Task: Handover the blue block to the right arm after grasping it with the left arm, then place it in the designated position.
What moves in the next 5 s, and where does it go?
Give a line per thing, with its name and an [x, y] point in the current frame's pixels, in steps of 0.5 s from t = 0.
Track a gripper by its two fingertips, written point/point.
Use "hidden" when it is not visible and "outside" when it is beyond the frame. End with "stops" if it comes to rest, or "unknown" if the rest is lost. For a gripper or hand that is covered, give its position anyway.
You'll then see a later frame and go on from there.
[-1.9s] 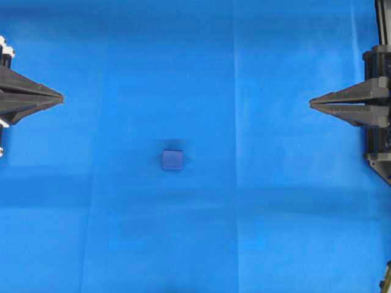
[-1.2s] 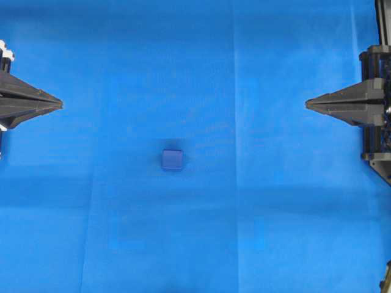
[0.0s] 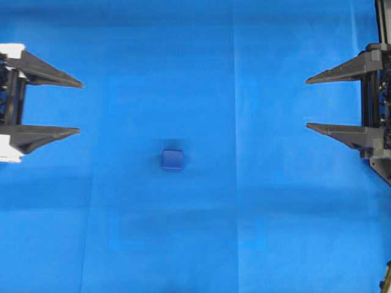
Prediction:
left gripper: [83, 85]/[79, 131] [147, 87]/[146, 132] [204, 91]/[203, 136] [203, 93]/[203, 137] [194, 103]/[196, 143] [187, 101]/[189, 145] [180, 99]/[183, 146] [174, 98]/[177, 147] [175, 98]/[178, 147] [175, 99]/[179, 148] [176, 103]/[179, 151]

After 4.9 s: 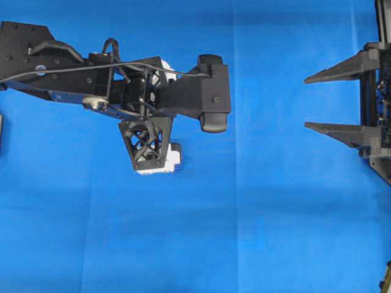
blue block: [172, 159] [172, 159] [172, 159] [172, 159] [172, 158] [172, 157] [173, 156] [172, 154] [170, 151] stops
left gripper: [176, 100]/[179, 148] [174, 120]/[177, 163] [173, 135]/[175, 173] [172, 139]/[173, 175] [171, 143]/[173, 172] [171, 148]/[172, 167] [172, 146]/[173, 167] [170, 142]/[171, 166] [168, 137]/[169, 165] stops

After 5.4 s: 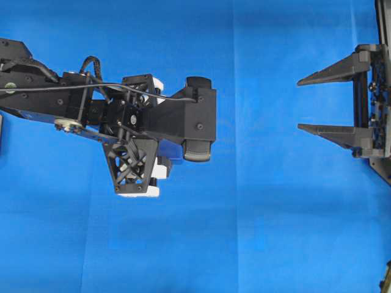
blue block: [169, 149] [169, 148] [172, 143] [173, 134] [170, 131] stops
left gripper: [167, 134]/[169, 164] [170, 134]/[171, 164] [176, 127]/[179, 161] [181, 119]/[183, 155] [181, 118]/[180, 151] [181, 118]/[180, 151] [180, 116]/[180, 150] stops
right gripper: [297, 84]/[298, 126] [297, 83]/[298, 126] [297, 83]/[297, 125] [296, 82]/[297, 125] [296, 81]/[296, 125] [297, 82]/[296, 123] [297, 92]/[293, 118] [297, 99]/[292, 114] [296, 104]/[292, 113] [296, 106]/[292, 115] [286, 108]/[284, 116]

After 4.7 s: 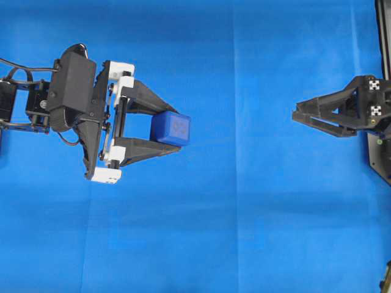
blue block: [170, 128] [170, 128] [170, 128] [170, 128] [170, 128] [170, 128] [178, 127] [195, 124] [213, 121] [235, 122] [257, 123]
left gripper: [180, 114]/[181, 149] [180, 114]/[181, 149] [180, 114]/[181, 149] [180, 114]/[181, 149] [180, 114]/[181, 149] [180, 114]/[181, 148] [179, 112]/[180, 149] [179, 111]/[177, 151] [178, 110]/[174, 153] [176, 110]/[171, 154] [173, 110]/[168, 154]
right gripper: [296, 106]/[292, 115] [272, 110]/[271, 119] [222, 121]/[226, 128] [169, 127]/[179, 130] [154, 128]/[167, 131] [152, 128]/[166, 131] [160, 126]/[172, 130] [178, 122]/[190, 128] [196, 117]/[208, 127] [218, 114]/[233, 130] [241, 111]/[259, 134]

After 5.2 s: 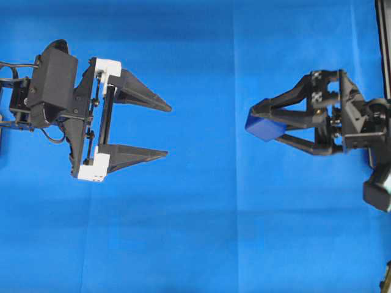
blue block: [266, 124] [273, 125] [274, 122] [274, 122] [274, 122] [278, 119] [282, 114] [285, 112] [285, 112] [280, 115] [250, 132]
right gripper: [250, 110]/[269, 136] [259, 103]/[267, 145] [261, 101]/[266, 145] [261, 101]/[266, 145] [261, 101]/[266, 145] [266, 98]/[269, 141] [271, 95]/[272, 135] [274, 92]/[274, 132] [274, 92]/[274, 132] [270, 95]/[271, 135] [241, 114]/[243, 151]

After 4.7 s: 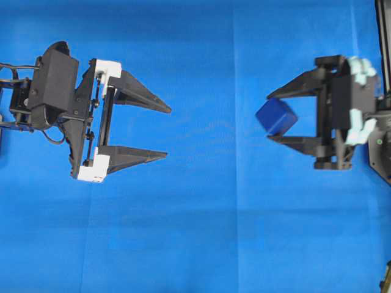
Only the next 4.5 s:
blue block: [276, 117] [230, 144] [192, 156] [168, 165] [166, 166] [174, 162] [185, 157] stops
right gripper: [267, 97]/[268, 137] [221, 127]/[224, 162] [183, 140]/[186, 173] [160, 149]/[163, 180] [157, 151]/[160, 181] [159, 149]/[163, 181] [173, 139]/[176, 174] [199, 118]/[201, 158] [228, 102]/[229, 145] [252, 92]/[252, 136]

